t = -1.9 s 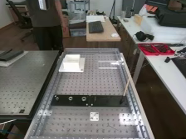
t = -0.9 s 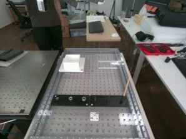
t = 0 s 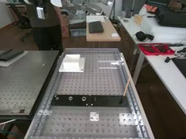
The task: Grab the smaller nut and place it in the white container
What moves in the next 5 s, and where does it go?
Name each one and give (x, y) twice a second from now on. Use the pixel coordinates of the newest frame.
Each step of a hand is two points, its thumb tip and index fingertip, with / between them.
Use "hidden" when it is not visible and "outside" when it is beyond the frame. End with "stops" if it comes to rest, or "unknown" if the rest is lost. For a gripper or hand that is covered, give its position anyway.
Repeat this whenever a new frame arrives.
five-fingered robot hand: (101, 12)/(111, 3) (92, 33)/(103, 23) (84, 53)/(96, 44) (73, 69)/(86, 60) (67, 84)/(79, 75) (64, 92)/(75, 83) (62, 100)/(73, 91) (62, 105)/(72, 96) (61, 109)/(72, 100) (61, 111)/(72, 101) (62, 112)/(72, 103)
human hand, in black glove on the left: outside outside (31, 4)/(38, 3) (35, 8)/(41, 5) (35, 15)/(40, 11) (33, 20)/(37, 17) (32, 25)/(36, 22) (32, 29)/(36, 25) (32, 30)/(37, 27) (33, 32)/(37, 28) (33, 33)/(38, 29)
human hand, bare on the right: (62, 30)/(64, 33) outside outside (59, 31)/(61, 34) (57, 32)/(59, 35) (54, 33)/(56, 35) (50, 32)/(51, 35) stops

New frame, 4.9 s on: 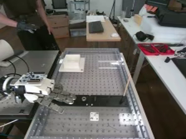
five-fingered robot hand: (62, 112)/(72, 103) (63, 112)/(73, 103) (63, 114)/(73, 105) (64, 114)/(74, 105) (64, 115)/(74, 105) (64, 115)/(74, 106) (64, 115)/(74, 106) (65, 115)/(74, 105) (65, 114)/(75, 105) (68, 106)/(77, 96) (76, 84)/(83, 76)
human hand, in black glove on the left: (33, 33)/(38, 29) (33, 33)/(38, 29) (33, 33)/(38, 30) (33, 34)/(38, 30) (33, 34)/(39, 30) (33, 34)/(39, 30) (33, 33)/(39, 30) (34, 33)/(39, 30) (34, 33)/(39, 30) (35, 28)/(40, 24) (39, 21)/(46, 17)

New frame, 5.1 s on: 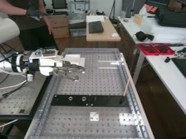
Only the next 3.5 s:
five-fingered robot hand: (78, 79)/(84, 71) (80, 60)/(87, 57) (82, 56)/(87, 54) (86, 57)/(90, 53) (99, 43)/(105, 36) (107, 36)/(116, 26) (111, 34)/(124, 22) (113, 33)/(127, 22)
human hand, in black glove on the left: (40, 20)/(47, 15) (46, 17)/(53, 12) outside (46, 11)/(53, 8) outside outside outside outside
human hand, bare on the right: (49, 31)/(51, 34) (50, 31)/(52, 34) (52, 32)/(54, 35) (57, 32)/(58, 35) outside outside outside outside

